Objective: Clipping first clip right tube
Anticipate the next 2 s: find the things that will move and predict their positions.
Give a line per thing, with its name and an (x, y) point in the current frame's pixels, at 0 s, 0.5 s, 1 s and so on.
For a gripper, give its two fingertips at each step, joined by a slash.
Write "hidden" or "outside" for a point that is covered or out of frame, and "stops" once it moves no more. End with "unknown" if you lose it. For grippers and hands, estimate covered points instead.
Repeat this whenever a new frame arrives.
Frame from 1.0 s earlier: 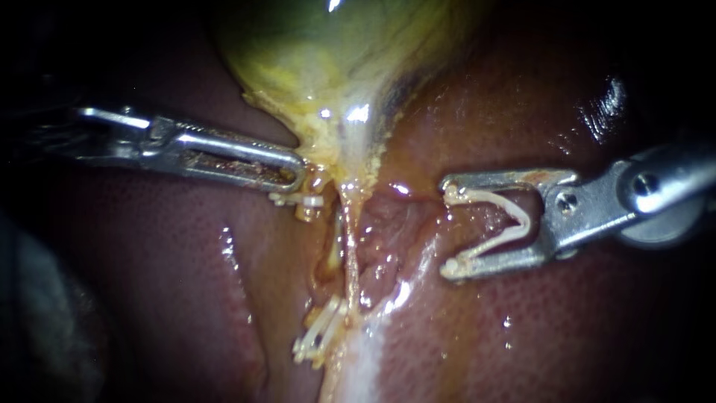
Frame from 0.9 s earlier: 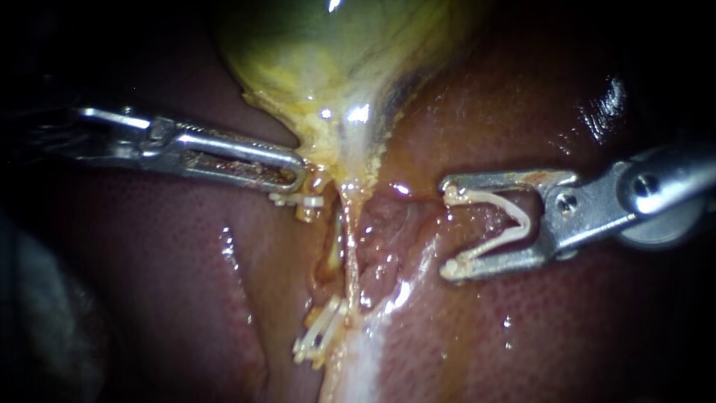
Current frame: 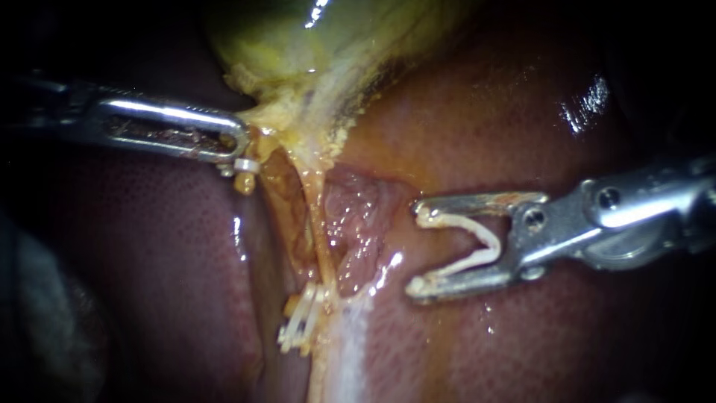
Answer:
white surgical clip: (456, 251) (381, 260) (324, 269) (322, 315) (314, 338)
right gripper: (414, 208)/(408, 291) (351, 226)/(332, 296) (296, 234)/(276, 301) (281, 279)/(274, 351) (267, 307)/(265, 375)

